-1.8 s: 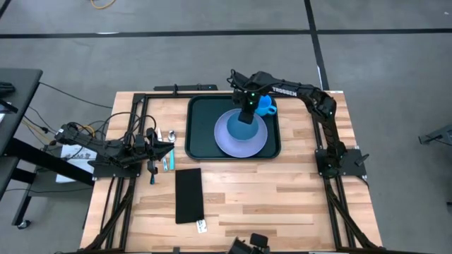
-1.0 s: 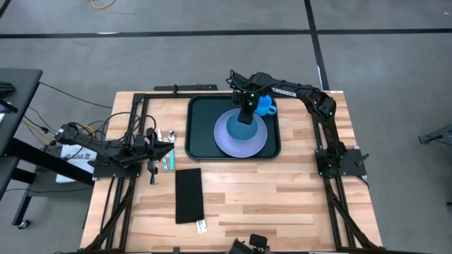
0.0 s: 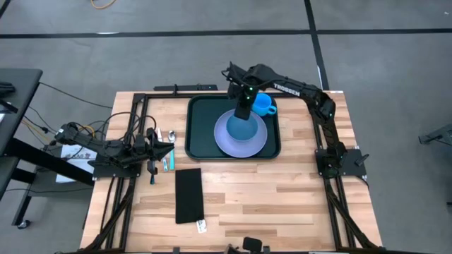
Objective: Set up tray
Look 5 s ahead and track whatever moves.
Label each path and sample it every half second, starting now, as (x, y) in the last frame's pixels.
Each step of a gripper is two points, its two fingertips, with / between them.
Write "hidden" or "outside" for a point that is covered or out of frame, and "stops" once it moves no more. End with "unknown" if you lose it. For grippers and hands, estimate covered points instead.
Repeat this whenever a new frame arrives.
robot's left gripper: (174, 145)/(174, 147) (175, 159)/(174, 161) (186, 170)/(185, 174) (191, 186)/(189, 195) (191, 195)/(191, 204) (193, 202)/(194, 210) (190, 223)/(192, 230) (188, 222)/(190, 230) (194, 202)/(193, 212) (197, 207)/(196, 218) (195, 212)/(195, 222)
robot's right gripper: (240, 111)/(242, 107) (243, 114)/(245, 107) (248, 116)/(249, 108) (255, 105)/(257, 97) (263, 112)/(263, 103) (270, 126)/(271, 119) (274, 135)/(274, 128) (272, 136)/(273, 129) (271, 136)/(272, 128) (267, 138)/(268, 131) (262, 142)/(262, 135)

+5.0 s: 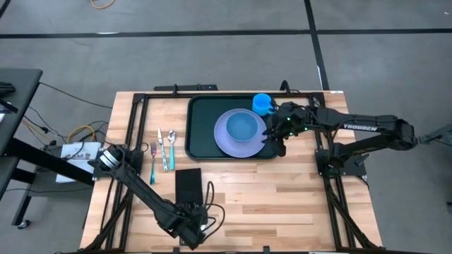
black folded napkin: (189, 195) (189, 195) (189, 195) (189, 195) (189, 195) (189, 195) (189, 195) (189, 194) (201, 189) (209, 173) (208, 140)
robot's left gripper: (195, 212)/(195, 221) (192, 216)/(193, 226) (192, 217)/(193, 226) (194, 215)/(195, 224) (191, 215)/(192, 225) (189, 217)/(189, 218) (189, 217)/(189, 217) (185, 205)/(185, 205) (195, 193)/(195, 193) (199, 169)/(199, 169) (186, 127)/(186, 127)
robot's right gripper: (262, 142)/(263, 135) (264, 151)/(263, 143) (264, 154)/(264, 146) stops

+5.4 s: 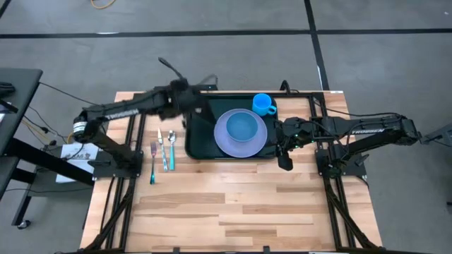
black folded napkin: (203, 111) (205, 90) (203, 100) (202, 104) (202, 107) (201, 112) (202, 115) (203, 118) (203, 120) stops
robot's left gripper: (191, 98)/(191, 98) (191, 79)/(191, 79) (195, 86)/(195, 86) (190, 69)/(190, 69) (196, 104)/(196, 104) (203, 118)/(203, 118) (203, 125)/(203, 125) (201, 132)/(201, 132) (203, 135)/(203, 135) (204, 135)/(204, 138) (202, 137)/(203, 141)

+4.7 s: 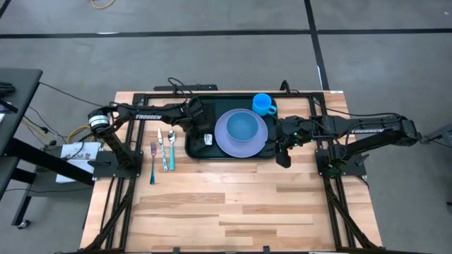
robot's left gripper: (204, 135)/(204, 138) (202, 138)/(203, 142) (194, 145)/(195, 149) (185, 129)/(188, 134) (180, 136)/(183, 141) (152, 149)/(157, 151) (151, 150)/(157, 152) (153, 158)/(158, 159) (153, 157)/(159, 158) (153, 159)/(158, 160) (151, 159)/(156, 161)
robot's right gripper: (265, 152)/(266, 144) (265, 152)/(266, 144) (265, 152)/(266, 144) (265, 151)/(265, 144) (262, 148)/(263, 141) (262, 143)/(264, 135) (262, 143)/(264, 136) (259, 153)/(260, 145) stops

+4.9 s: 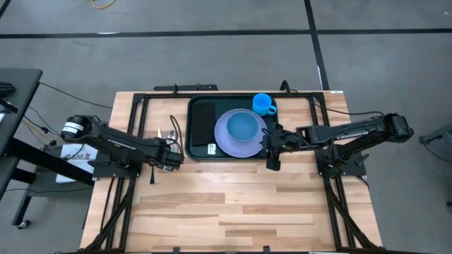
robot's left gripper: (151, 159)/(157, 161) (150, 159)/(155, 161) (160, 160)/(166, 162) (154, 159)/(159, 161) (150, 162)/(155, 164) (152, 162)/(157, 164) (153, 160)/(158, 163) (155, 161)/(158, 162) (157, 159)/(157, 159) (154, 157)/(155, 157) (154, 153)/(154, 153)

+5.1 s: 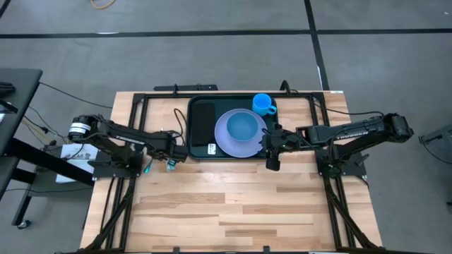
iridescent fork: (155, 154) (171, 144) (185, 129) (194, 120) (199, 117) (201, 119) (201, 119) (202, 121) stops
robot's left gripper: (155, 152)/(155, 152) (173, 141)/(173, 141) (189, 122)/(189, 122) (194, 120)/(194, 120) (200, 115)/(200, 115) (201, 117)/(201, 117) (201, 117)/(201, 117) (202, 120)/(202, 120) (203, 122)/(203, 122) (202, 121)/(204, 121) (195, 120)/(198, 121)

